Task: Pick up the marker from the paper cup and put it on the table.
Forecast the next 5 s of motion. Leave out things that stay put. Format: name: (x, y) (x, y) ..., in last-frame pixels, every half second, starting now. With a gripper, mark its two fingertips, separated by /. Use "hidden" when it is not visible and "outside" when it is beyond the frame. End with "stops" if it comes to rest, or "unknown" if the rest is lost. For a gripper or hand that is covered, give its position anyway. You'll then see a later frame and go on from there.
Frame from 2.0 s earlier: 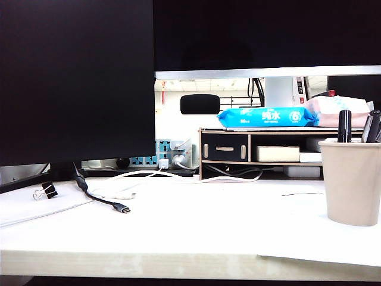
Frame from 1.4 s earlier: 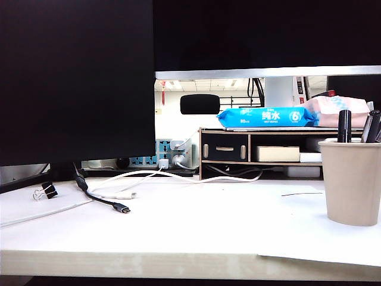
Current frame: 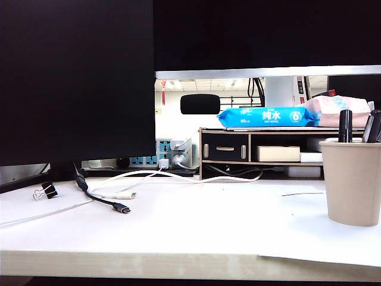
robot's left gripper: outside outside (173, 11)/(173, 11) (241, 63)/(241, 63) (243, 71)/(243, 71) stops
robot's right gripper: outside outside outside outside (373, 62)/(374, 62) (338, 60)/(342, 62) (337, 69)/(349, 73) (326, 102)/(343, 107) (330, 109)/(347, 113) (331, 118)/(349, 121) (334, 119)/(345, 122)

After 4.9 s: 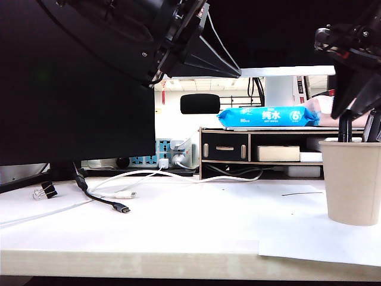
black marker: (344, 157) (345, 157) (349, 156) (343, 131) (340, 98) (333, 78) (290, 102) (252, 142) (235, 153) (235, 164) (218, 188)
robot's left gripper: (240, 71)/(240, 71) (240, 71)/(240, 71) (240, 71)/(240, 71) (240, 71)/(240, 71) (240, 71)/(240, 71) (238, 73)/(238, 73) (218, 72)/(218, 72) (201, 76)/(201, 76) stops
robot's right gripper: (333, 119)/(347, 122) (335, 120)/(345, 122) (335, 120)/(344, 121) (333, 100)/(342, 102) (330, 59)/(339, 61) (327, 36)/(335, 38) (284, 61)/(291, 64) (250, 102)/(256, 106) (237, 115)/(243, 120) (242, 128)/(250, 134) (248, 124)/(257, 132)

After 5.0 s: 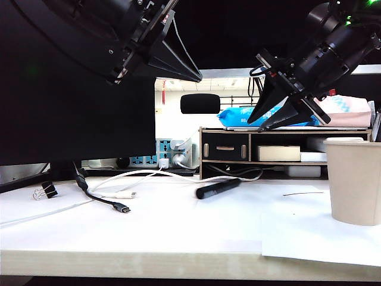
black marker: (218, 188) (197, 186) (189, 185) stops
robot's left gripper: (202, 76)/(202, 76) (201, 74)/(201, 74) (166, 4)/(166, 4) outside outside outside outside outside outside outside outside
robot's right gripper: (248, 124)/(257, 132) (262, 91)/(268, 96) outside outside outside outside outside stops

